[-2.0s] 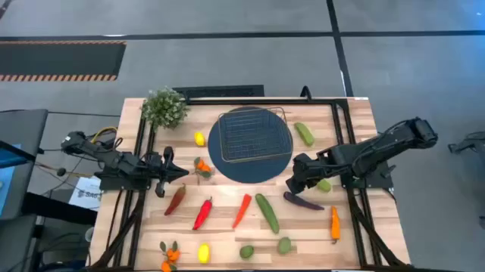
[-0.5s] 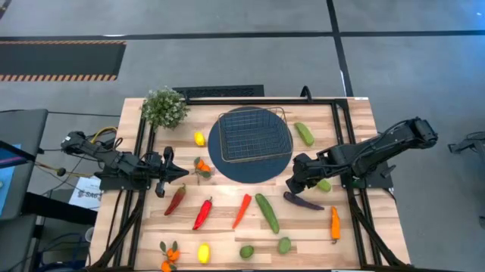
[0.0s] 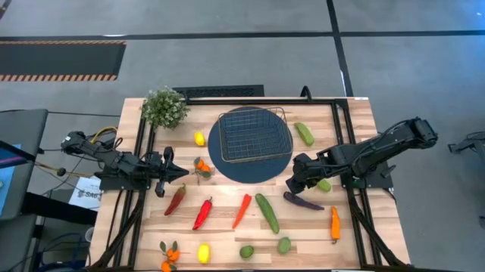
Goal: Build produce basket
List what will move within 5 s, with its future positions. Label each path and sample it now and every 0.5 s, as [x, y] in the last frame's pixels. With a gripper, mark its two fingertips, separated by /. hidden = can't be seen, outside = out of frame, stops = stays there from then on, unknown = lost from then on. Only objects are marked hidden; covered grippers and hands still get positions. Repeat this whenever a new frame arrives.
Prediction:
purple eggplant: [302, 202] [302, 202] [302, 202] [302, 202] hidden hidden hidden [293, 194] [292, 194] [292, 193] [284, 193]
robot's right gripper: [290, 189]/[300, 184] [289, 186]/[299, 182] [285, 185]/[295, 180] [287, 208]/[295, 203] [297, 211]/[304, 202] [297, 211]/[302, 200] [283, 203]/[288, 192] [284, 196]/[290, 185] [279, 195]/[285, 185] [281, 194]/[287, 184] [277, 196]/[279, 193]

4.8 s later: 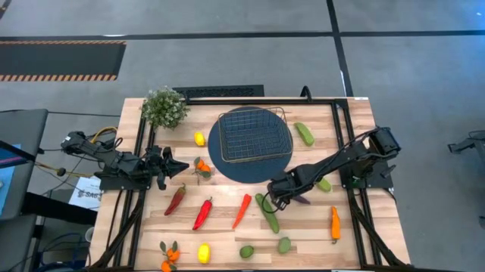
purple eggplant: [292, 193] [272, 193] [266, 170] [260, 147] [258, 141] [260, 143] [262, 144] [262, 145] [262, 146] [261, 141] [257, 151]
robot's right gripper: [282, 194]/[286, 190] [259, 190]/[261, 186] [258, 132]/[261, 129] [253, 127]/[256, 125] [253, 139]/[256, 136] [254, 139]/[257, 137] [250, 139]/[253, 137] [252, 140]/[254, 138] [253, 144]/[256, 141] [252, 138]/[254, 136] [249, 147]/[251, 144]

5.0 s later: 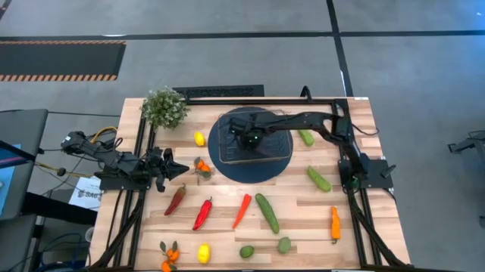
light green gourd: [319, 179] [319, 179] [319, 179] [319, 179] [319, 179] [319, 179] [319, 179] [315, 180] [296, 168] [278, 148] [269, 140]
robot's right gripper: [249, 147]/[251, 144] [249, 150]/[252, 146] [250, 149]/[258, 140] [274, 156]/[282, 145] [303, 178]/[311, 169] [317, 184]/[326, 177] [315, 183]/[323, 175] [314, 181]/[317, 178] [286, 173]/[289, 170] [273, 149]/[276, 146] [269, 138]/[272, 136]

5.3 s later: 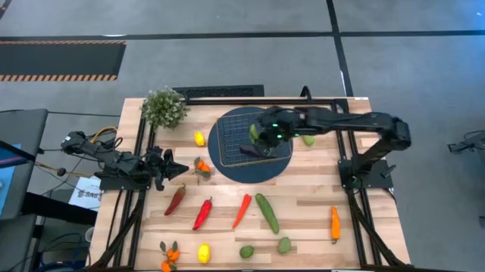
robot's left gripper: [189, 169]/[189, 169] [189, 169]/[189, 169] [189, 169]/[189, 169] [189, 170]/[189, 170] [189, 170]/[189, 170] [189, 170]/[189, 170] [189, 171]/[189, 171] [184, 171]/[184, 171] [189, 178]/[189, 182] [191, 179]/[193, 183] [190, 175]/[192, 181]
robot's right gripper: [253, 141]/[256, 139] [253, 143]/[255, 140] [257, 145]/[259, 142] [257, 146]/[260, 142] [259, 147]/[262, 142] [259, 151]/[262, 145] [252, 149]/[257, 139] [237, 148]/[242, 136] stops

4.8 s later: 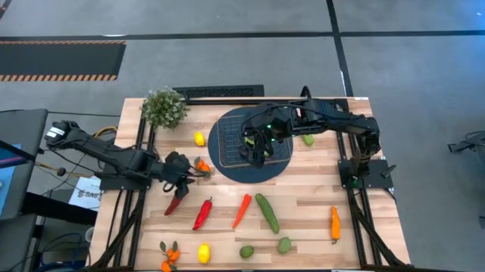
robot's left gripper: [193, 175]/[194, 180] [199, 172]/[201, 177] [194, 170]/[194, 176] [199, 171]/[198, 177] [197, 168]/[197, 174] [197, 167]/[197, 172] [197, 165]/[197, 170] [196, 169]/[196, 169] [194, 167]/[194, 171] [192, 161]/[192, 171] [190, 167]/[190, 174]
robot's right gripper: [237, 149]/[241, 135] [237, 150]/[241, 136] [238, 153]/[241, 139] [238, 156]/[242, 141] [239, 156]/[242, 142] [239, 160]/[242, 145] [239, 164]/[242, 149] [239, 165]/[242, 150] [240, 167]/[242, 152] [240, 171]/[242, 156] [238, 170]/[240, 155]

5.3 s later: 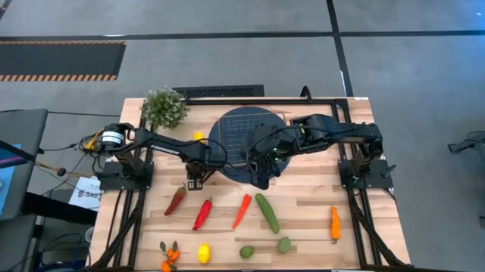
robot's left gripper: [194, 170]/[194, 174] [194, 174]/[194, 174] [195, 168]/[195, 168] [195, 169]/[197, 176] [202, 166]/[205, 176] [204, 162]/[205, 172] [202, 167]/[204, 177] [212, 164]/[213, 174] stops

